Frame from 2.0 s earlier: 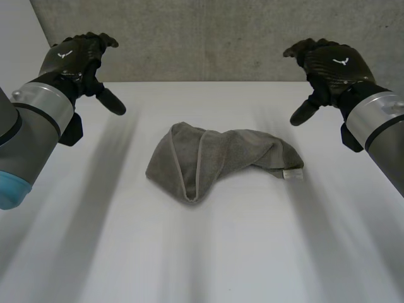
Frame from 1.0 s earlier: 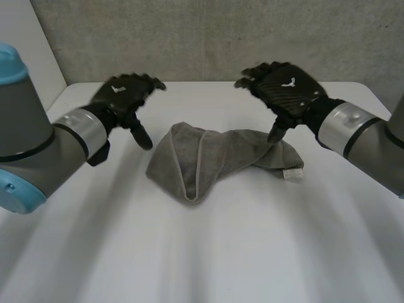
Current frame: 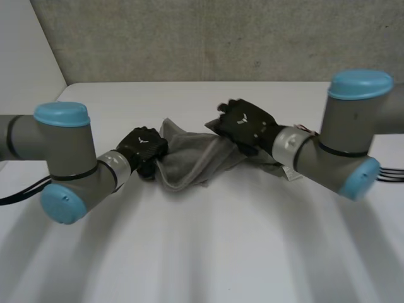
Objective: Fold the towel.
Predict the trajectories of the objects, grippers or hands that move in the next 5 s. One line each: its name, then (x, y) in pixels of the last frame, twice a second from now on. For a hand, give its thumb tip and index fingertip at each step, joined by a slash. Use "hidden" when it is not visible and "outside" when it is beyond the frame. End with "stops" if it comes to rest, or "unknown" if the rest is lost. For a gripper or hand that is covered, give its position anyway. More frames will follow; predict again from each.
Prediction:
gray towel: (216, 155) (217, 164) (217, 170) (215, 170) (215, 169) (215, 168) (216, 169) (217, 118) (211, 141) (210, 161) (210, 162)
left hand: (151, 177)/(164, 153) (153, 196)/(173, 161) (155, 202)/(183, 157) (152, 197)/(189, 153) (148, 200)/(184, 171) (148, 196)/(172, 177) (146, 196)/(167, 180) (137, 93)/(146, 79) (134, 156)/(145, 137) (128, 197)/(145, 173) (116, 205)/(136, 172)
right hand: (238, 146)/(215, 128) (249, 166)/(227, 145) (252, 181)/(232, 159) (247, 186)/(227, 165) (250, 187)/(231, 168) (256, 189)/(238, 172) (260, 196)/(241, 178) (273, 91)/(258, 71) (276, 160)/(258, 138) (281, 204)/(263, 183) (286, 210)/(276, 196)

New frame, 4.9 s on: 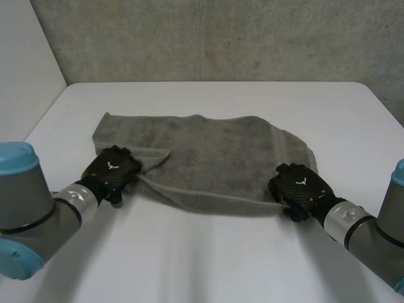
gray towel: (210, 162) (208, 159) (206, 160) (204, 162) (204, 162) (206, 170) (215, 171) (222, 179) (220, 174) stops
left hand: (118, 205)/(138, 175) (106, 201)/(129, 156) (100, 193)/(120, 163) (95, 195)/(115, 174) (90, 198)/(110, 179) (87, 206)/(105, 189) (88, 195)/(97, 179) (92, 182)/(100, 168) (104, 154)/(111, 141) (99, 193)/(118, 165) (96, 201)/(122, 161)
right hand: (285, 211)/(275, 197) (291, 205)/(279, 190) (294, 202)/(281, 188) (294, 202)/(281, 189) (295, 206)/(282, 192) (304, 214)/(289, 199) (330, 199)/(313, 185) (322, 191)/(305, 179) (301, 156)/(287, 144) (302, 186)/(286, 174) (305, 195)/(288, 181)

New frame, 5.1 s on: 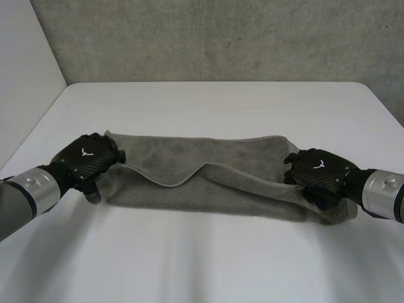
gray towel: (220, 176) (219, 176) (219, 161) (218, 124) (214, 128) (217, 139) (210, 81) (214, 101) (222, 149) (221, 176) (220, 175)
left hand: (96, 201)/(122, 159) (97, 186)/(117, 161) (95, 154)/(109, 139) (88, 96)/(98, 81) (73, 97)/(83, 82) (55, 105)/(64, 90) (57, 28)/(66, 18) (74, 68)/(81, 54) (74, 135)/(85, 122) (95, 155)/(108, 143) (106, 147)/(116, 136)
right hand: (306, 195)/(288, 181) (307, 202)/(290, 190) (312, 175)/(296, 162) (325, 95)/(310, 80) (327, 88)/(314, 73) (334, 113)/(321, 97) (340, 23)/(325, 20) (342, 70)/(328, 57) (354, 120)/(338, 105) (324, 154)/(310, 144) (311, 156)/(300, 145)

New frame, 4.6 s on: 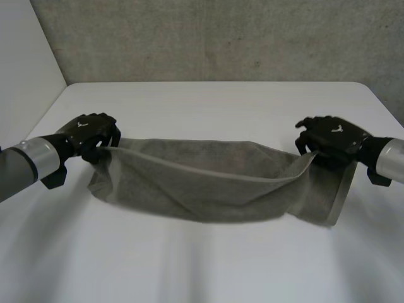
gray towel: (221, 181) (220, 174) (219, 169) (218, 170) (217, 172) (217, 172) (235, 174) stops
left hand: (101, 157)/(114, 145) (107, 144)/(116, 134) (111, 136)/(118, 123) (108, 147)/(120, 119) (105, 157)/(122, 115) (92, 201)/(109, 155) (96, 205)/(111, 159) (108, 197)/(122, 153) (128, 176)/(139, 135) (132, 158)/(140, 127) (131, 151)/(137, 134)
right hand: (316, 160)/(302, 151) (310, 155)/(300, 143) (307, 152)/(298, 136) (317, 163)/(300, 129) (326, 173)/(301, 123) (321, 208)/(304, 188) (369, 193)/(356, 174) (363, 192)/(350, 174) (358, 193)/(345, 175) stops

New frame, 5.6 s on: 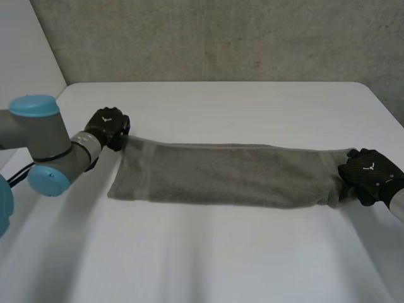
gray towel: (231, 174) (231, 174) (231, 174) (242, 174) (259, 175) (235, 176) (208, 177) (208, 177) (211, 177) (220, 177) (220, 181)
left hand: (120, 146)/(126, 133) (112, 171)/(129, 129) (119, 206)/(141, 163) (118, 227)/(143, 180) (108, 225)/(133, 171) (109, 209)/(129, 154) (122, 197)/(138, 143) (165, 212)/(184, 160) (161, 218)/(177, 168) (155, 216)/(170, 165) (163, 222)/(181, 167)
right hand: (357, 196)/(344, 178) (359, 195)/(346, 177) (360, 194)/(347, 176) (373, 177)/(359, 158) (395, 147)/(381, 129) (281, 165)/(264, 143) (185, 195)/(163, 163) (270, 219)/(245, 169) (266, 209)/(252, 176) (292, 191)/(281, 176) (286, 196)/(278, 184)

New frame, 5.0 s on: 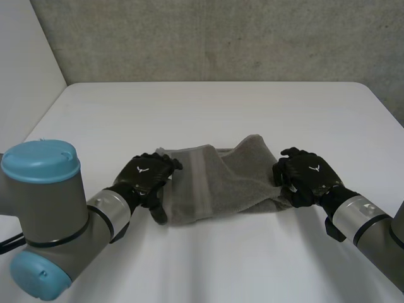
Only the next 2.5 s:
left hand: (163, 222)/(181, 167) (166, 206)/(179, 168) (169, 191)/(177, 168) (160, 205)/(170, 182) (152, 215)/(162, 192) (145, 208)/(154, 186)
right hand: (286, 196)/(278, 184) (287, 193)/(279, 181) (288, 191)/(280, 179) (283, 195)/(274, 183) (279, 201)/(271, 187) (283, 214)/(273, 190)

